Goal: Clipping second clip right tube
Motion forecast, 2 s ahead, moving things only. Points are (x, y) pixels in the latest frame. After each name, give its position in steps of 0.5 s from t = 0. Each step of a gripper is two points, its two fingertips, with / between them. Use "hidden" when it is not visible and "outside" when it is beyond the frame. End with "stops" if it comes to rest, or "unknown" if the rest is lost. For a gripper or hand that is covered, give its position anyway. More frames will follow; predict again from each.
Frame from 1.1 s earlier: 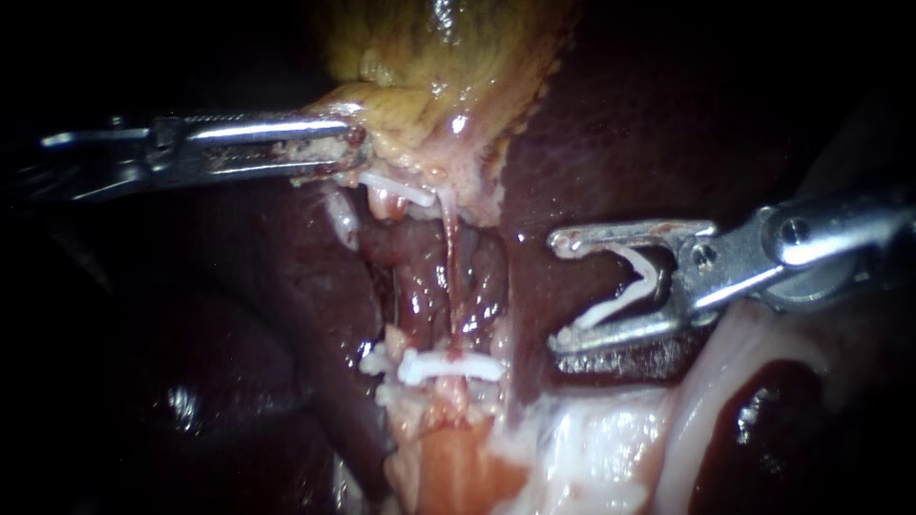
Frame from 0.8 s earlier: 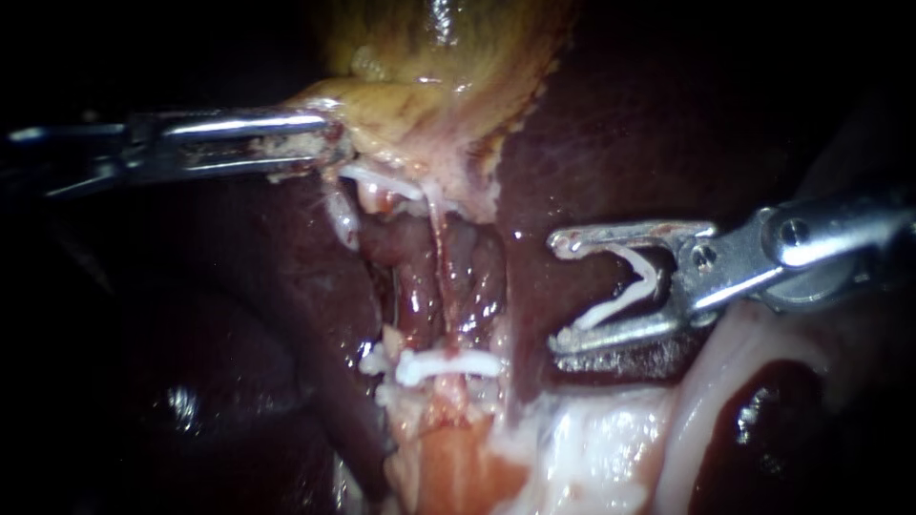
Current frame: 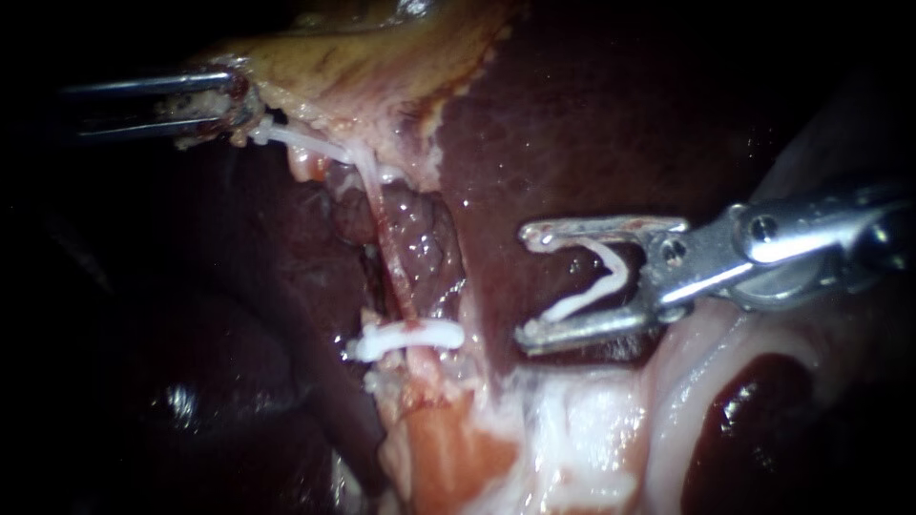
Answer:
white plastic clip: (581, 280) (467, 302) (411, 302) (410, 321) (409, 340)
right gripper: (522, 233)/(518, 342) (424, 260)/(406, 358) (369, 265)/(345, 355) (358, 292)/(345, 374) (347, 319)/(345, 392)

